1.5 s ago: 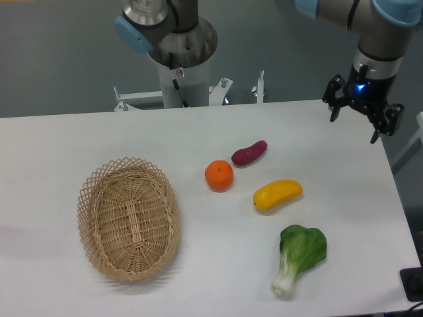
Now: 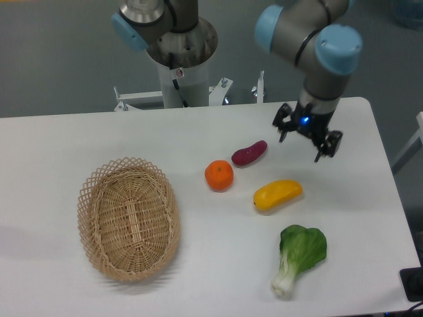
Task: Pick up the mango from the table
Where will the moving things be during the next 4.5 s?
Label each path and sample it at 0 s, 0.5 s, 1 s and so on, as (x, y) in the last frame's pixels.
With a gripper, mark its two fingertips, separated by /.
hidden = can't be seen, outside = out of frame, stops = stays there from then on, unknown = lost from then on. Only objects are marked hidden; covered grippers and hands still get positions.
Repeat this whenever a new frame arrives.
yellow mango: (278, 195) (278, 195) (278, 195) (278, 195) (277, 195) (281, 195) (302, 188) (335, 171) (345, 156) (356, 140)
gripper: (314, 157)/(282, 139) (292, 181)/(265, 160) (288, 196)/(264, 174) (287, 202)/(263, 180) (280, 204)/(257, 182) (280, 203)/(267, 191) (306, 196)/(290, 186) (349, 174)/(328, 163) (364, 155)/(343, 144) (370, 142)/(349, 131)

